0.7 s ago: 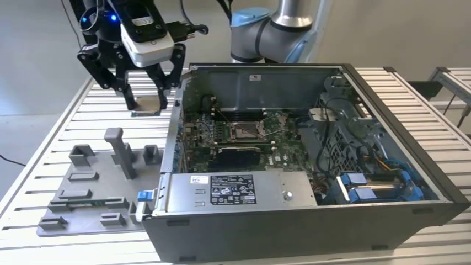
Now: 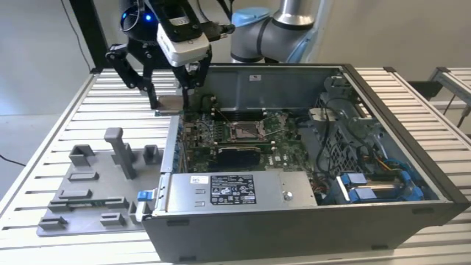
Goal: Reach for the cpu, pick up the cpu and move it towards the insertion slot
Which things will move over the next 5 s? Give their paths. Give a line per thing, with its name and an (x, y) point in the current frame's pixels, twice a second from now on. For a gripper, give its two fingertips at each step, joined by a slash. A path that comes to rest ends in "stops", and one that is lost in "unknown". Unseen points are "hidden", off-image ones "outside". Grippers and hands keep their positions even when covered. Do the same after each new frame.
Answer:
square silver CPU: (169, 105) (182, 104) (195, 104) (210, 103) (221, 103) (233, 103) (244, 103) (250, 102) (251, 100) (251, 98) (251, 95)
gripper: (171, 109)/(171, 109) (185, 109)/(185, 109) (198, 109)/(198, 109) (212, 109)/(212, 109) (225, 109)/(225, 109) (237, 109)/(237, 109) (246, 109)/(246, 109) (252, 109)/(252, 109) (252, 109)/(252, 109) (251, 105)/(251, 105) (251, 101)/(251, 101)

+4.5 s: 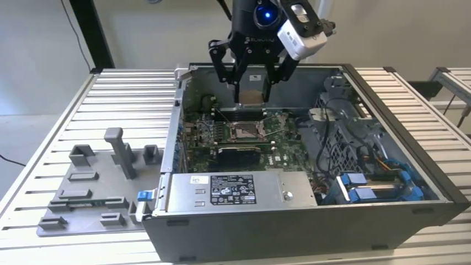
square silver CPU: (251, 98) (251, 95) (251, 92) (251, 88) (252, 85) (250, 82) (249, 78) (248, 74) stops
gripper: (251, 105)/(251, 105) (251, 101)/(251, 101) (252, 98)/(252, 98) (253, 95)/(253, 95) (252, 91)/(252, 91) (250, 88)/(250, 88) (249, 83)/(249, 83) (248, 79)/(248, 79) stops

